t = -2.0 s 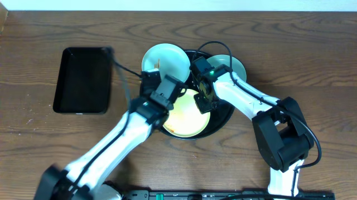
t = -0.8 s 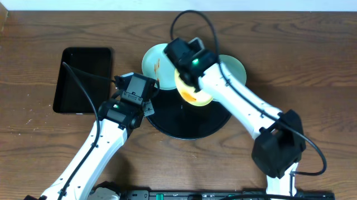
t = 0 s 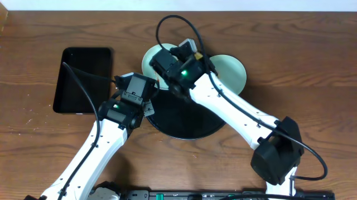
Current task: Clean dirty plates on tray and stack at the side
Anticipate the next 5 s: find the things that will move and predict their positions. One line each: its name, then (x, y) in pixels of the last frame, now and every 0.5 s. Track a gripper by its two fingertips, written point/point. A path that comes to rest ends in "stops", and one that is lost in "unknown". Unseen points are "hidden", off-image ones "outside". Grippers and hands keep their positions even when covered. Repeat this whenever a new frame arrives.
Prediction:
yellow plate: (201, 71) (194, 104) (191, 106) (187, 107) stops
orange sponge: hidden hidden hidden (175, 112) (175, 112) (177, 114) hidden hidden hidden (182, 116) hidden
robot's left gripper: (135, 104)/(136, 104) (144, 101)/(145, 101) (161, 106)/(162, 106) (173, 111)/(174, 111) (173, 108)/(174, 107) (174, 111)/(175, 111) (169, 109)/(171, 109) (161, 101)/(162, 101) (184, 112)/(185, 111) (180, 114)/(182, 114) (160, 97)/(161, 98)
robot's right gripper: (210, 65)/(210, 65) (216, 95)/(216, 95) (207, 105)/(207, 105) (206, 100)/(206, 100) stops

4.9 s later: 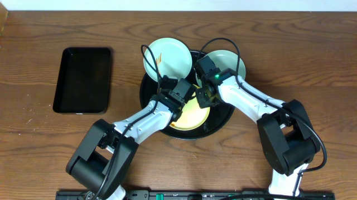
yellow plate: (186, 107) (186, 107) (186, 107) (187, 108) (187, 108) (187, 108) (186, 86) (194, 69) (202, 53) (193, 80) (185, 101)
orange sponge: hidden hidden (184, 114) (181, 116) hidden (153, 77) hidden hidden hidden hidden (160, 108)
robot's left gripper: (161, 101)/(162, 101) (174, 98)/(176, 98) (185, 116)/(186, 116) (180, 113)/(181, 113) (162, 100)/(163, 101) (151, 83)/(152, 83) (126, 98)/(127, 98) (125, 104)/(127, 103) (128, 105)/(129, 104) (139, 103)/(140, 103) (160, 110)/(161, 109)
robot's right gripper: (208, 100)/(208, 100) (208, 101)/(208, 101) (208, 101)/(208, 101) (208, 101)/(208, 101) (208, 101)/(208, 101) (208, 101)/(208, 101) (208, 74)/(208, 74) (219, 56)/(219, 56) (218, 55)/(218, 55) (213, 91)/(213, 91) (207, 93)/(207, 93)

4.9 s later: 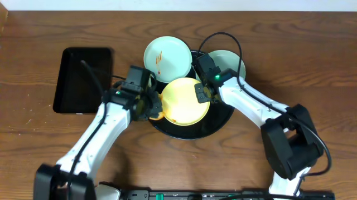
yellow plate: (185, 102) (186, 101) (186, 101) (185, 101) (185, 101) (185, 101) (183, 100) (183, 101) (195, 77) (204, 56) (207, 48)
mint plate with sauce streaks: (168, 59) (168, 56) (169, 56) (169, 56) (170, 56) (170, 56) (171, 55) (171, 55) (173, 60) (175, 64) (175, 64)
orange sponge: (157, 108) (175, 109) (174, 109) (173, 109) (175, 110) (177, 111) (147, 88) (142, 78) hidden hidden hidden
robot's left gripper: (155, 108)/(156, 108) (173, 109)/(174, 109) (179, 107)/(180, 106) (167, 113)/(168, 112) (160, 103)/(161, 102) (174, 112)/(175, 111) (152, 101)/(153, 101) (142, 82)/(143, 81) (123, 85)/(124, 85) (124, 99)/(125, 98) (126, 100)/(127, 99)
robot's right gripper: (207, 93)/(207, 93) (207, 93)/(207, 93) (207, 93)/(207, 93) (207, 94)/(207, 94) (206, 94)/(206, 94) (207, 93)/(207, 93) (204, 95)/(204, 95) (205, 94)/(205, 94) (211, 70)/(211, 70) (226, 44)/(226, 44) (215, 33)/(215, 33)

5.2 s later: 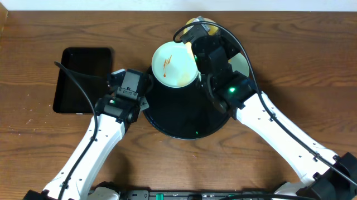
yellow plate: (208, 44) (211, 44) (223, 59) (268, 58) (291, 71) (293, 80) stops
mint plate with sauce streaks: (175, 64) (175, 64) (175, 64) (175, 64) (175, 64) (175, 64) (175, 64) (175, 64) (175, 64) (173, 66) (169, 84)
robot's right gripper: (221, 30)/(221, 30) (225, 30)/(225, 30) (242, 45)/(242, 45) (293, 57)/(293, 57) (322, 86)/(322, 86) (315, 86)/(319, 90) (278, 57)/(301, 67) (194, 52)/(219, 43) (178, 59)/(197, 54) (168, 82)/(180, 79) (169, 104)/(177, 101)

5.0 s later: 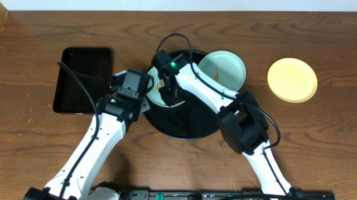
mint plate with sauce streaks: (169, 84) (168, 89) (167, 92) stops
orange sponge: hidden hidden hidden hidden hidden hidden hidden hidden (161, 94) (161, 93) (155, 86)
robot's left gripper: (130, 102)/(131, 102) (125, 104)/(126, 104) (125, 104)/(126, 104) (125, 104)/(126, 104) (125, 104)/(126, 104) (125, 104)/(126, 104) (126, 105)/(127, 104) (140, 93)/(141, 93) (156, 96)/(157, 95) (158, 93)/(159, 93) (157, 93)/(158, 92)
robot's right gripper: (169, 104)/(177, 101) (164, 111)/(179, 105) (183, 78)/(195, 74) (186, 89)/(196, 86) (183, 87)/(191, 84) (186, 85)/(191, 83) (188, 84)/(188, 84) stops

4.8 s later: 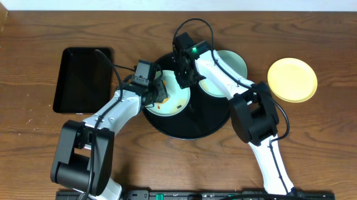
orange sponge: (162, 92) (145, 77) hidden (81, 93) (81, 93) (81, 91) (81, 83) (110, 81) (135, 86) (159, 93) (153, 91)
robot's left gripper: (158, 93)/(159, 92) (154, 89)/(155, 89) (78, 73)/(79, 72) (76, 93)/(77, 92) (79, 95)/(80, 94) (77, 87)/(77, 86) (75, 81)/(76, 80) (105, 79)/(106, 79) (153, 92)/(153, 91) (156, 93)/(157, 93) (162, 92)/(163, 92)

